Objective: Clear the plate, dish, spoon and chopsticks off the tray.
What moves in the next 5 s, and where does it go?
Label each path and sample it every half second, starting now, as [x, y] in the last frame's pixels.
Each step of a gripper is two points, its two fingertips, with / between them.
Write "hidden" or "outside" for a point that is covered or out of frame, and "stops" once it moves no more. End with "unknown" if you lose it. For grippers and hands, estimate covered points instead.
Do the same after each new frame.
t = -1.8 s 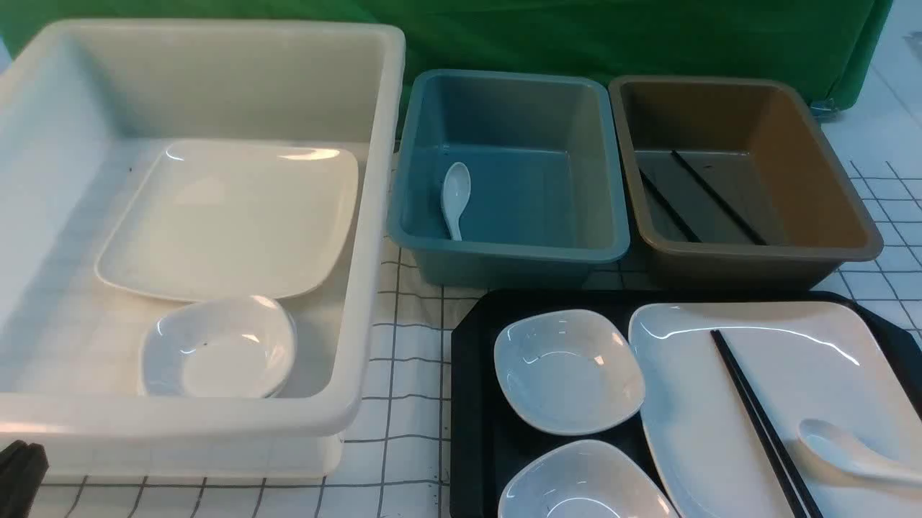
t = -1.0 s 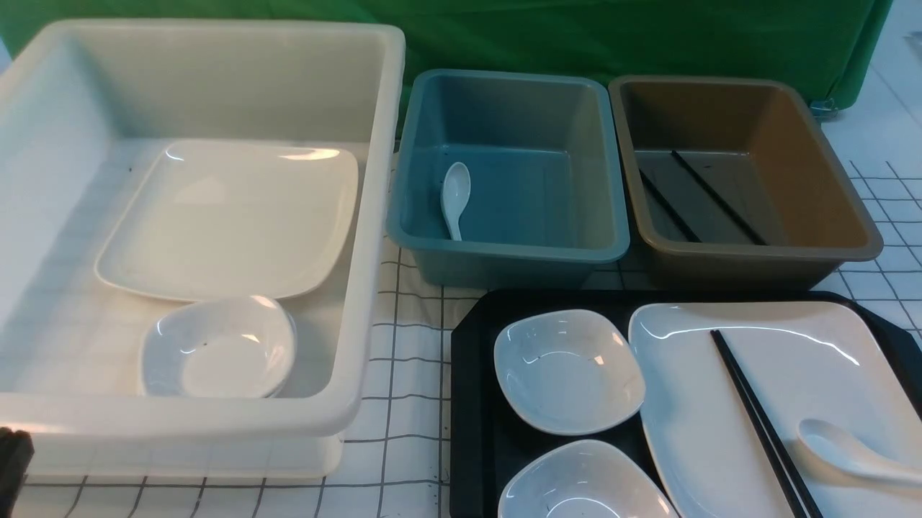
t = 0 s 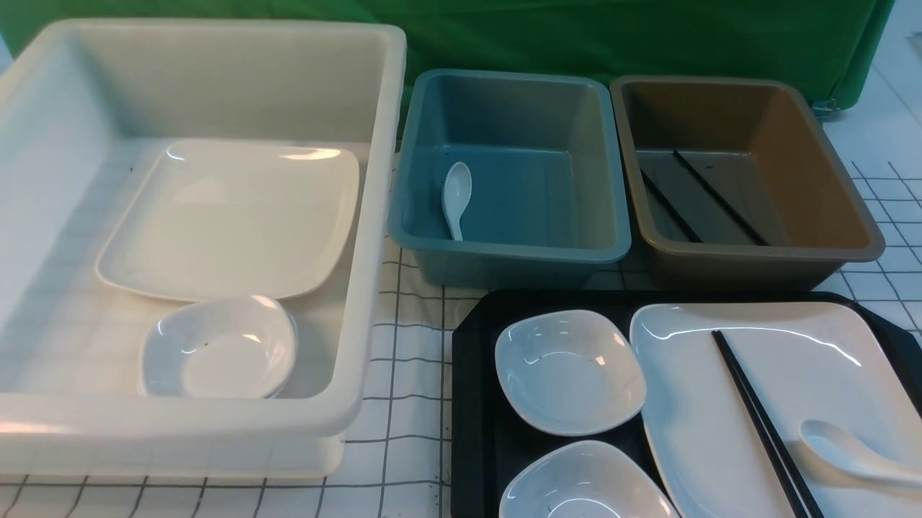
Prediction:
white spoon: [859, 453] [859, 453] [859, 453] [859, 453] [861, 452] [814, 344] [755, 209] [602, 94] [488, 192] hidden hidden
robot's left gripper: outside [99, 228]/[101, 227] [478, 310]/[478, 311] [673, 428]/[674, 429] [681, 412]/[683, 413] [685, 382]/[686, 383] [560, 188]/[561, 188] [451, 120]/[452, 120] [508, 175]/[509, 175] [576, 313]/[577, 314] [571, 353]/[572, 353]
robot's right gripper: outside [897, 404]/[898, 403] [895, 454]/[906, 446] [913, 495]/outside [889, 494]/[913, 468] [898, 451]/[900, 448] [742, 231]/[745, 230] [583, 98]/[587, 97] [583, 169]/[616, 162] [779, 353]/[816, 340] [753, 457]/[801, 444]

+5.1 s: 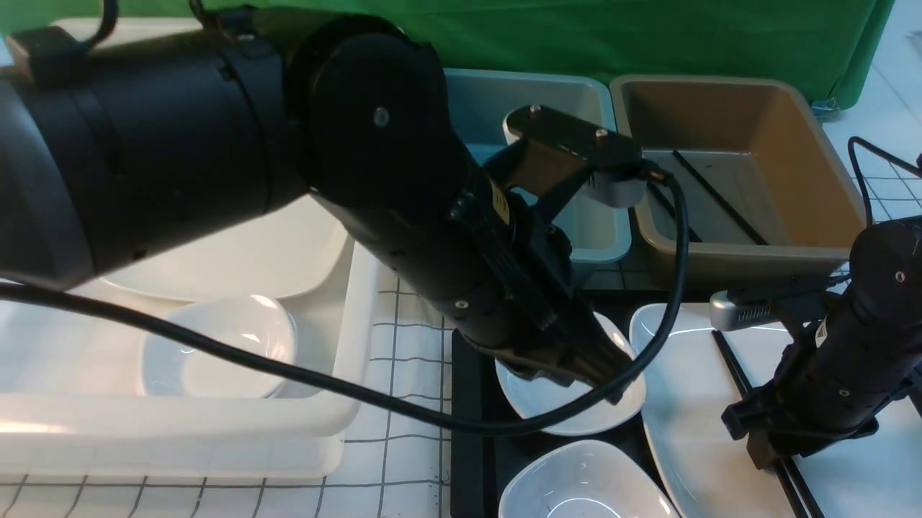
pair of black chopsticks: [769, 435] [796, 413] [837, 227] [772, 104] [705, 186] [700, 192] [696, 198] stops
small white dish: [588, 501] [588, 501] [588, 501] [588, 501] [588, 501] [588, 501] [588, 501] [590, 502] [583, 448] [371, 298] [223, 249]
robot's left gripper: [575, 363]/[576, 364] [582, 377]/[583, 378] [662, 186]/[663, 187] [665, 163]/[666, 164] [595, 358]/[596, 359] [542, 468]/[546, 473] [539, 437]/[570, 481] [533, 493]/[548, 510] [610, 383]/[612, 384] [358, 126]/[360, 126] [166, 255]/[168, 254]
robot's right gripper: [757, 457]/[796, 446] [780, 456]/[793, 452] [828, 235]/[844, 232] [760, 110]/[773, 108] [763, 170]/[790, 165] [828, 142]/[830, 141] [911, 335]/[912, 335] outside outside [835, 27]/[835, 26] [528, 165]/[529, 164]

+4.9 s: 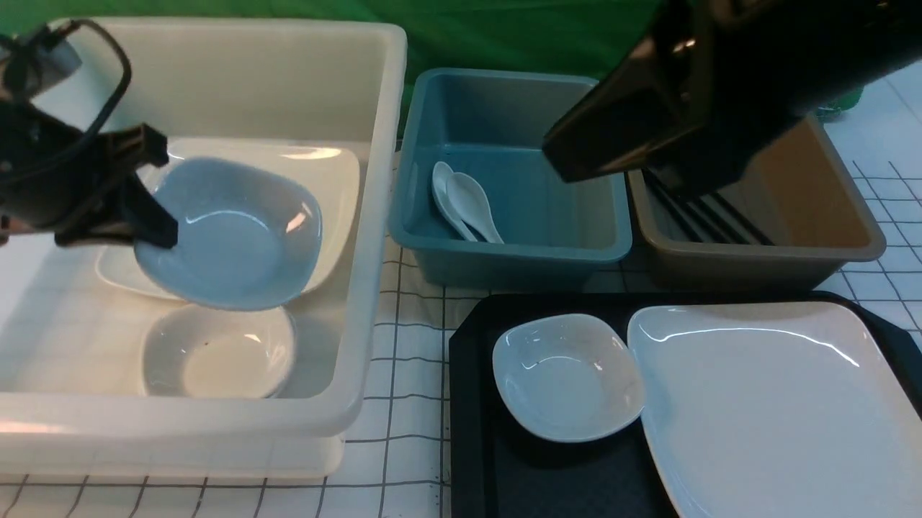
small white dish: [229, 233] [199, 314] [220, 344] hidden hidden hidden [223, 345] stops
small white dish: [568, 377] [568, 377] [568, 377] [568, 377] [568, 377] [561, 363] [558, 259] [213, 79] [220, 267] [220, 342] [216, 342]
robot's left gripper: [168, 235]/[170, 234] [139, 315]/[145, 313] [69, 319]/[133, 300] [423, 286]/[425, 286] [553, 389]/[585, 439] [551, 402]/[572, 446] [589, 317]/[591, 319] [256, 92]/[258, 93] [247, 294]/[250, 295] [218, 294]/[267, 312] [369, 235]/[372, 236]
robot's right gripper: [556, 159]/[557, 158] [507, 162]/[507, 161] [607, 110]/[607, 109] outside [846, 371]/[846, 371] [819, 363]/[819, 363] [859, 211]/[859, 211] [727, 5]/[727, 5] [503, 77]/[505, 76] [503, 73]/[504, 73] [684, 21]/[685, 20]

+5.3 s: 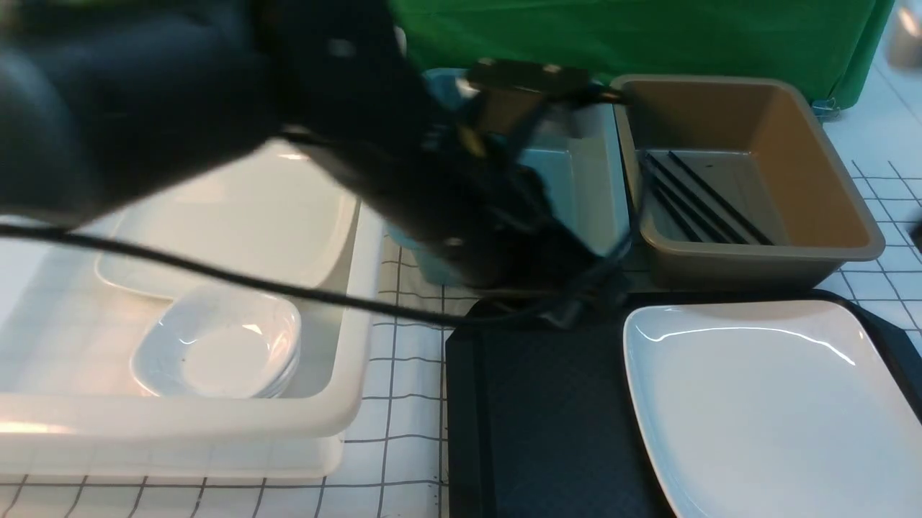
large white square plate: [782, 420] [782, 420] [782, 420] [787, 426] [733, 388] [493, 242] [252, 95] [149, 100] [176, 177] [210, 189] [236, 211]
robot's left gripper: [564, 308]/[564, 308] [612, 316]/[654, 331] [623, 328]/[674, 339] [647, 339]/[663, 342] [661, 243]/[663, 244] [568, 27]/[572, 28] outside outside [31, 169]/[33, 166] [70, 185]/[75, 181] [63, 231]/[110, 202]
robot's right gripper: [921, 235]/[921, 235] outside outside outside outside outside [694, 86]/[694, 85] [586, 54]/[586, 54] [525, 55]/[526, 55] [476, 42]/[477, 42] [476, 41]/[477, 41]

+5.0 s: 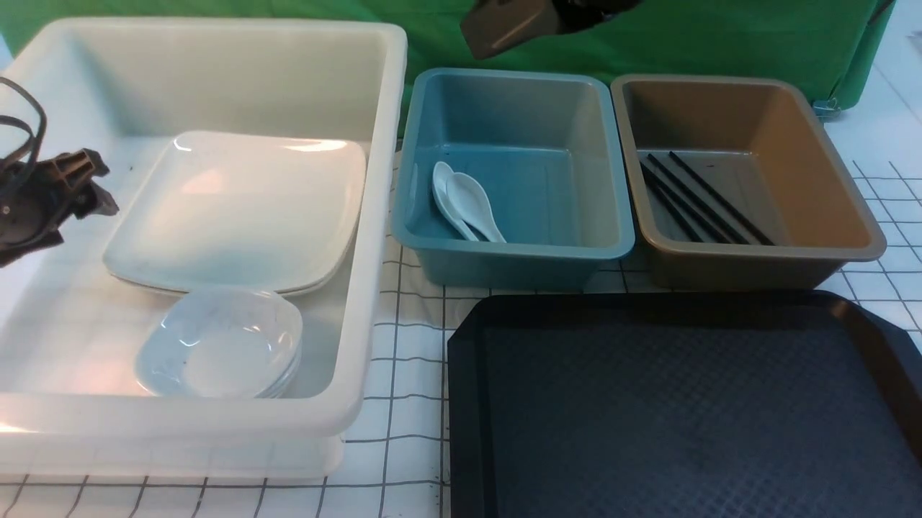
robot's left gripper: [63, 231]/[110, 202] [206, 102]/[209, 101] [389, 157]/[389, 157] [280, 339]/[280, 339] [252, 436]/[253, 437] [249, 427]/[250, 429] [205, 404]/[206, 405] [33, 442]/[35, 442] [27, 457]/[30, 458] stops
robot's right gripper: [476, 41]/[477, 41] outside outside outside outside outside outside outside outside outside outside

